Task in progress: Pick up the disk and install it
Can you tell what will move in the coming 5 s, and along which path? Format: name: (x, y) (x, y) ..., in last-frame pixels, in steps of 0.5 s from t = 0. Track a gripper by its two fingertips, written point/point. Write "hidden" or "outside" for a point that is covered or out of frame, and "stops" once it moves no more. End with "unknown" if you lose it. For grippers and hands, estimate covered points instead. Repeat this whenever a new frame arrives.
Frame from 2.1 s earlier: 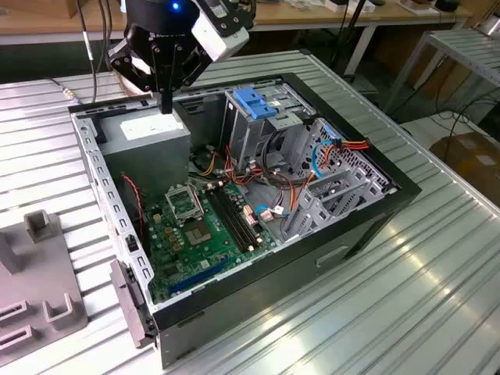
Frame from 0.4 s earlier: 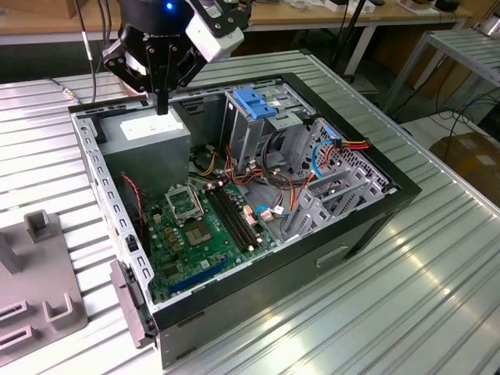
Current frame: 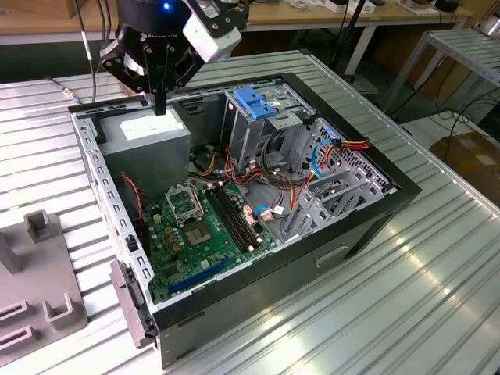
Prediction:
gripper: (162, 113)/(162, 113) (160, 113)/(160, 113) (159, 114)/(158, 114) (157, 114)/(156, 114) (154, 115)/(154, 115) (152, 115)/(152, 115) (150, 115)/(150, 115) (148, 116)/(148, 116) (145, 117)/(145, 117) (141, 117)/(140, 118) (136, 118)/(136, 118)

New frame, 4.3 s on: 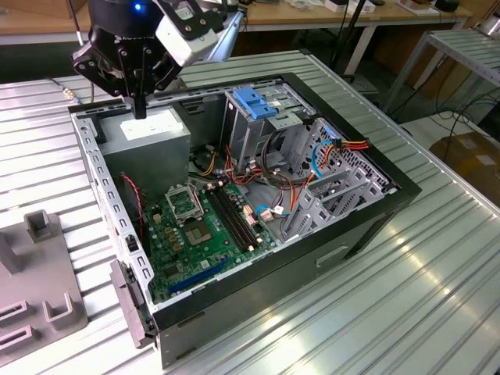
gripper: (142, 117)/(142, 117) (137, 118)/(137, 118) (135, 119)/(134, 119) (132, 119)/(131, 119) (129, 120)/(128, 120) (126, 120)/(126, 121) (123, 121)/(122, 121) (120, 122)/(120, 122) (117, 122)/(117, 122) (114, 123)/(114, 123) (111, 124)/(111, 124)

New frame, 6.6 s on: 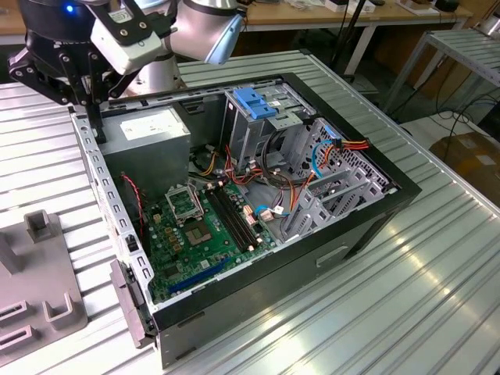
gripper: (99, 126)/(99, 126) (96, 127)/(96, 127) (92, 128)/(92, 128) (88, 128)/(88, 128) (84, 129)/(84, 129) (79, 130)/(79, 130) (73, 131)/(72, 131) (60, 130)/(60, 130) (45, 132)/(45, 132) (28, 135)/(28, 135) (15, 137)/(15, 137)

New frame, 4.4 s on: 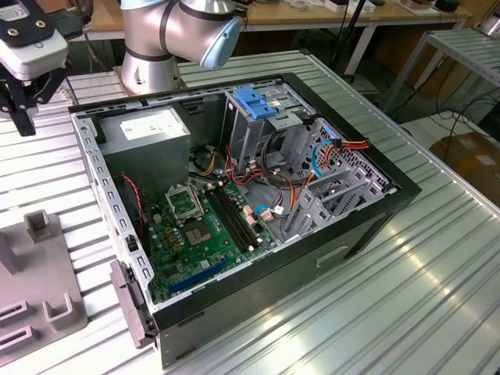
gripper: (32, 134)/(32, 134) (18, 137)/(18, 137) (4, 139)/(4, 139) outside outside outside outside outside outside outside outside

